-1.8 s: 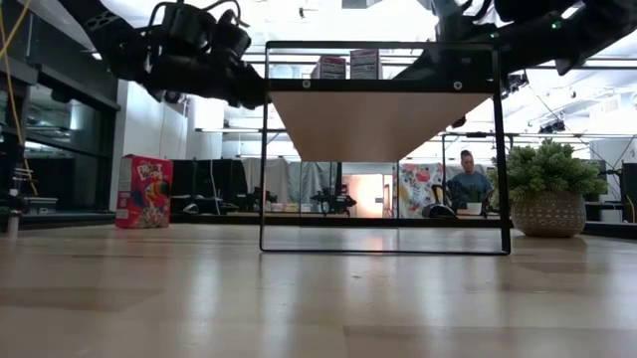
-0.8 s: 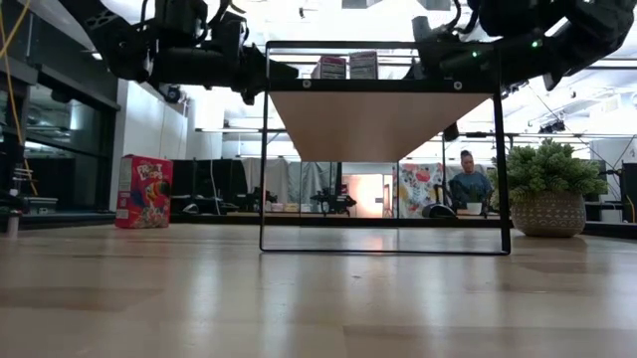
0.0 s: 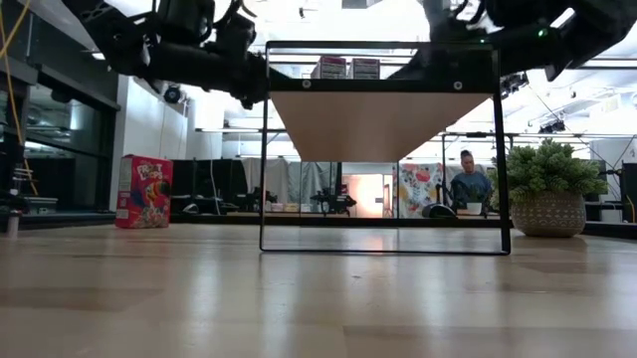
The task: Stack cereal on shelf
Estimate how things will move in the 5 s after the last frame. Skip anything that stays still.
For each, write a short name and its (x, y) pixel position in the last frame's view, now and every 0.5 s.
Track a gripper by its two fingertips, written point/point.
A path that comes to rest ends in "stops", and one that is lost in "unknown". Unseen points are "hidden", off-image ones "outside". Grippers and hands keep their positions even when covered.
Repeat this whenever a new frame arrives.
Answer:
robot's left gripper: (301, 87)/(301, 87) (308, 117)/(308, 117) (310, 121)/(310, 121) (271, 46)/(271, 46) (245, 29)/(245, 29) (243, 6)/(243, 6) (244, 1)/(244, 1) outside (264, 2)/(264, 2) stops
robot's right gripper: (377, 87)/(377, 87) (400, 41)/(400, 41) (405, 38)/(405, 38) (404, 25)/(404, 25) outside/(409, 20) outside/(576, 7) outside outside stops

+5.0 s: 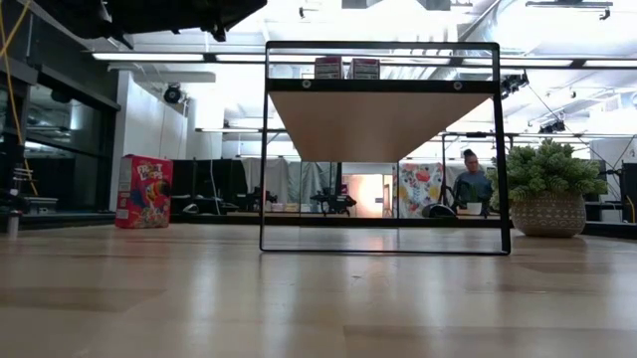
robot's right gripper: outside outside outside outside outside outside outside outside outside outside (607, 208)/(607, 208)

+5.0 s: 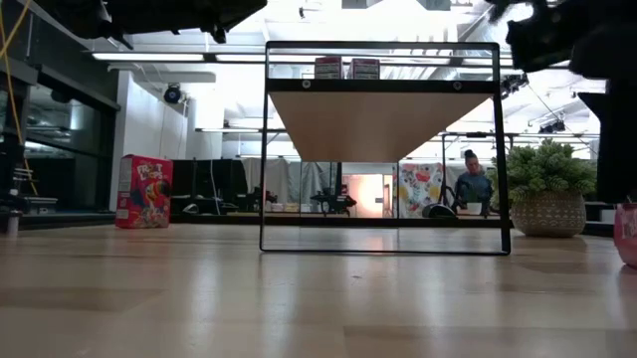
red Froot Loops cereal box: (633, 236) (633, 236) (633, 236) (634, 238) (634, 239) (634, 239) (605, 246) (577, 254) stops
robot's left gripper: (266, 1)/(266, 1) (266, 1)/(266, 1) (266, 0)/(266, 0) (266, 1)/(266, 1) (266, 2)/(266, 2) (266, 1)/(266, 1) (266, 2)/(266, 2) (266, 2)/(266, 2) (266, 0)/(266, 0) outside outside
robot's right gripper: (607, 208)/(607, 208) outside outside (584, 227)/(584, 227) outside outside outside outside outside outside outside

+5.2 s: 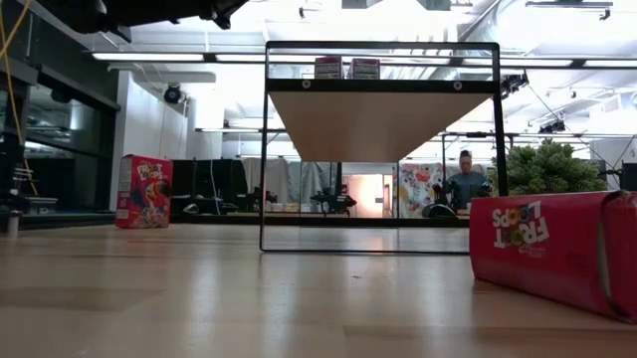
red Froot Loops cereal box: (577, 254) (575, 250) (632, 232) (633, 213) (618, 173) (622, 156) (626, 157) (620, 152) (625, 154) stops

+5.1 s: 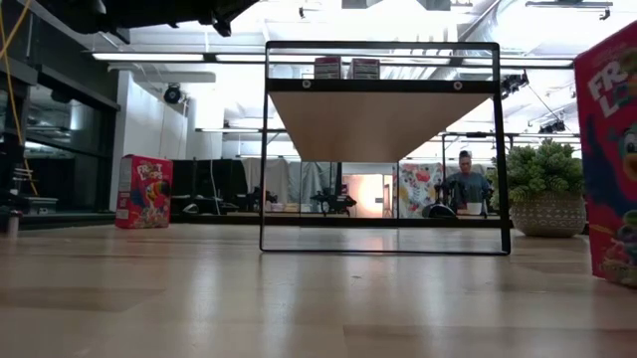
red Froot Loops cereal box: (625, 153) (627, 155) (627, 155) (627, 155) (628, 155) hidden hidden hidden (402, 40) (400, 46) (398, 53)
robot's right gripper: outside outside (611, 24)/outside outside (615, 123)/outside outside outside outside (392, 21)/(410, 30) (390, 35)/(408, 44) (386, 49)/(404, 57)

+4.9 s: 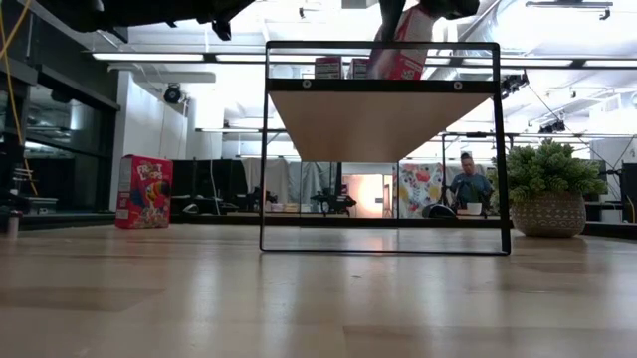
red Froot Loops cereal box: (398, 54) (397, 54) (394, 62) (391, 67) (390, 68) (390, 68) (390, 68) (390, 68) (384, 65) stops
robot's right gripper: (386, 48)/(404, 56) (385, 49)/(403, 57) (381, 56)/(401, 65) (374, 58)/(398, 69) (363, 7)/(382, 25) (402, 5)/(409, 10) (470, 53)/(470, 53) (425, 99)/(425, 99) (409, 85)/(409, 85) (406, 80)/(406, 80) (407, 72)/(407, 72)

